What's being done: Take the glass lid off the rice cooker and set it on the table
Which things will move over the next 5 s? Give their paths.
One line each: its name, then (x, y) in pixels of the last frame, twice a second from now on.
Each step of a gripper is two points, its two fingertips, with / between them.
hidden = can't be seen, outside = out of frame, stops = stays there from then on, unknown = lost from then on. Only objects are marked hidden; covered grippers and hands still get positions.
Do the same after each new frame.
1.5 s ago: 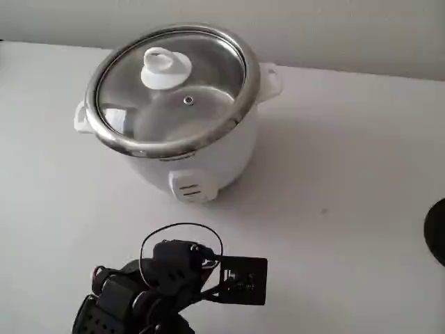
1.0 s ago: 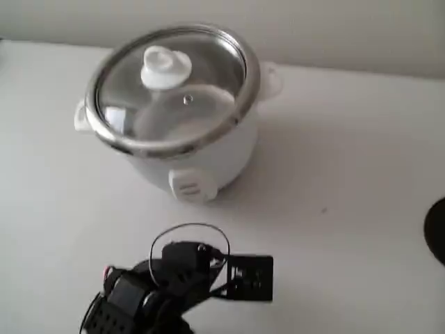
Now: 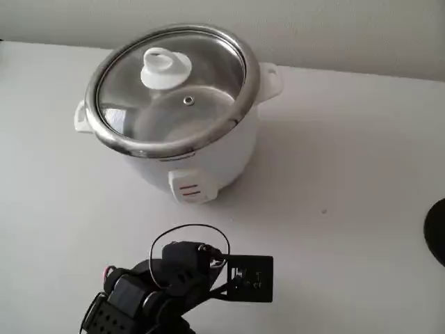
glass lid with white knob: (171, 85) (171, 85) (171, 85) (171, 85) (171, 85) (171, 85) (171, 85) (171, 85) (171, 85) (169, 83) (196, 96)
gripper: (225, 261)/(225, 261) (226, 260)/(226, 260) (236, 236)/(235, 233) (211, 158)/(205, 131) (127, 78)/(116, 44) (129, 58)/(120, 25) (161, 52)/(155, 21) (169, 53)/(165, 22) (163, 44)/(161, 15) (163, 37)/(162, 35) (145, 11)/(145, 11)

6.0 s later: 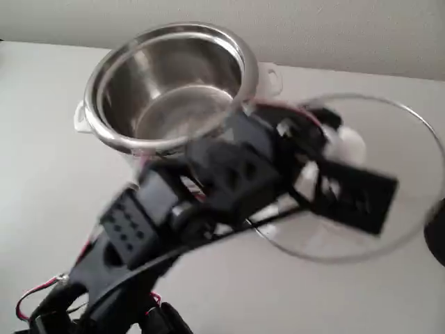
glass lid with white knob: (343, 177) (320, 244) (291, 234) (297, 237) (302, 236) stops
gripper: (342, 118)/(342, 118) (328, 202)/(328, 202) (301, 201)/(301, 201) (306, 208)/(306, 207) (309, 219)/(312, 210) (271, 215)/(272, 211) (216, 238)/(216, 238) (218, 262)/(218, 262) stops

